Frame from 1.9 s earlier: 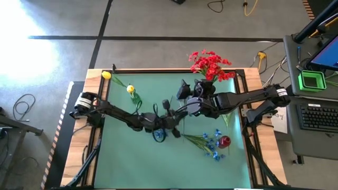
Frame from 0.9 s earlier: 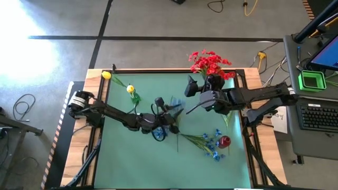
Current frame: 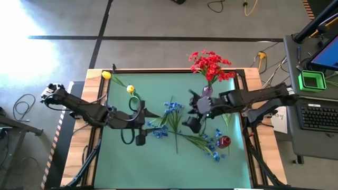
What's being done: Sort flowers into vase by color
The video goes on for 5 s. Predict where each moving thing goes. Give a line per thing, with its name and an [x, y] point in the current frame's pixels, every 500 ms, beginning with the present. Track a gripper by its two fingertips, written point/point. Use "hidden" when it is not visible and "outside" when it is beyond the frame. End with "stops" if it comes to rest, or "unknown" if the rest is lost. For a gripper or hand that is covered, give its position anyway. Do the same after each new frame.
compact blue flower bunch: [174, 119] [174, 119] [174, 119] [174, 118] [172, 113] [171, 107] [190, 108] [218, 107] [235, 111] [247, 108] [252, 110]
robot's left gripper: [160, 118]/[160, 128] [149, 118]/[150, 127] [147, 122]/[147, 132] [147, 122]/[147, 132] [147, 123]/[146, 133] [148, 124]/[147, 134] [158, 126]/[157, 136] [165, 128]/[164, 138] [170, 120]/[171, 130] [176, 114]/[179, 124] [185, 113]/[190, 122]
robot's right gripper: [183, 123]/[188, 114] [183, 130]/[192, 122] [172, 129]/[182, 123] [171, 124]/[179, 120] [174, 120]/[175, 120] [172, 111]/[172, 111] [187, 116]/[187, 115] [211, 115]/[211, 115] [226, 122]/[226, 122] [230, 121]/[230, 121] [236, 123]/[236, 123]

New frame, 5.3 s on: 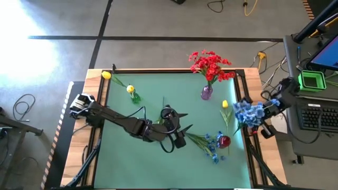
compact blue flower bunch: [249, 116] [240, 122] [235, 126] [230, 128] stops
robot's left gripper: [188, 114]/[192, 124] [187, 115]/[192, 124] [187, 115]/[192, 124] [187, 115]/[192, 124] [187, 115]/[191, 124] [187, 115]/[191, 124] [186, 115]/[191, 124] [188, 119]/[192, 128] [186, 133]/[187, 142] [187, 132]/[187, 140] [187, 132]/[187, 136]
robot's right gripper: [236, 130]/[236, 130] [231, 135]/[231, 135] [228, 137]/[228, 137] [226, 139]/[225, 137] [226, 141]/[222, 136] [229, 140]/[224, 133] [232, 141]/[227, 133] [241, 137]/[237, 129] [252, 128]/[246, 121] [255, 125]/[249, 119] [254, 126]/[248, 119]

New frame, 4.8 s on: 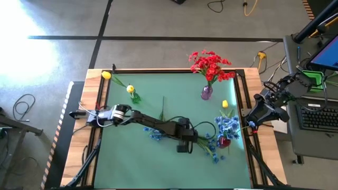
blue flower bunch with long leaves: [206, 145] [207, 144] [208, 144] [213, 140] [217, 135] [216, 120] [215, 103] [227, 105] [237, 105] [243, 102] [250, 99]
robot's left gripper: [188, 131]/[187, 138] [184, 133]/[184, 134] [180, 139]/[180, 139] [185, 135]/[185, 135] [194, 131]/[194, 131] [198, 123]/[198, 123] [204, 112]/[204, 112] [211, 112]/[211, 112] [226, 114]/[226, 114] [226, 114]/[226, 114] [227, 111]/[228, 118]
robot's right gripper: [254, 126]/[248, 119] [254, 126]/[248, 119] [252, 124]/[246, 116] [257, 118]/[250, 110] [259, 96]/[252, 88] [253, 103]/[247, 92] [234, 114]/[231, 100] [225, 122]/[223, 107] [224, 123]/[221, 108] [223, 117]/[223, 111] [227, 111]/[227, 110]

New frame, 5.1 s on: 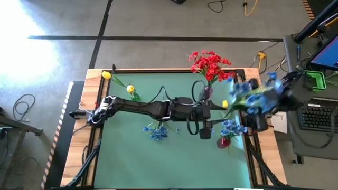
compact blue flower bunch: [231, 129] [231, 129] [231, 129] [231, 129] [231, 129] [230, 130] [230, 131] [230, 133] [230, 136] [231, 137] [231, 139]
blue flower bunch with long leaves: [251, 98] [271, 77] [267, 83] [260, 92] [254, 101] [248, 110] [243, 114] [240, 118] [237, 122] [236, 122] [238, 125]
robot's left gripper: [226, 110]/[226, 119] [214, 109]/[213, 119] [187, 102]/[189, 111] [177, 102]/[178, 111] [177, 103]/[178, 111] [177, 103]/[178, 111] [177, 103]/[178, 111] [176, 100]/[178, 108] [177, 100]/[179, 108] [188, 108]/[189, 116] [205, 108]/[208, 119]
robot's right gripper: [231, 106]/[231, 106] [244, 95]/[244, 95] [242, 103]/[242, 103] [241, 113]/[241, 113] [234, 119]/[234, 119] [232, 127]/[232, 126] [229, 129]/[229, 129] [227, 131]/[227, 131] [226, 135]/[225, 135] [226, 136]/[225, 134] [227, 139]/[224, 134]

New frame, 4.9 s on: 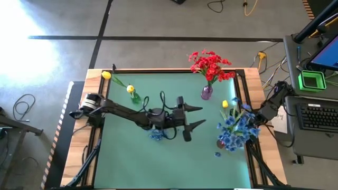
compact blue flower bunch: [231, 139] [230, 140] [230, 140] [230, 140] [230, 140] [230, 140] [231, 140] [232, 141] [234, 142] [237, 143] [239, 144]
robot's left gripper: [203, 109]/[205, 120] [215, 111]/[218, 123] [222, 115]/[222, 127] [230, 118]/[229, 130] [232, 121]/[231, 132] [232, 125]/[231, 131] [230, 129]/[230, 130] [229, 131]/[229, 131] [228, 133]/[228, 133] [228, 136]/[228, 137] [228, 136]/[228, 137]

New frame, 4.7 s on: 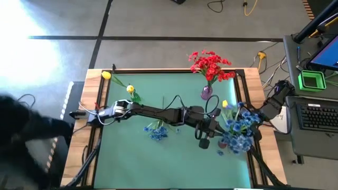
blue flower bunch with long leaves: [240, 123] [240, 124] [234, 121] [234, 123] [232, 124] stops
robot's left gripper: [228, 136]/[228, 137] [228, 136]/[228, 137] [227, 137]/[227, 138] [226, 138]/[226, 139] [226, 137]/[226, 138] [222, 134]/[220, 142] [204, 126]/[201, 136] [184, 121]/[183, 132] [170, 117]/[170, 127] [165, 110]/[169, 117] [161, 108]/[166, 114]
robot's right gripper: [231, 139]/[227, 135] [231, 140]/[227, 134] [233, 136]/[231, 131] [238, 139]/[236, 133] [240, 137]/[237, 132] [241, 136]/[238, 131] [241, 136]/[238, 131] [240, 134]/[239, 130] [242, 132]/[244, 129] stops

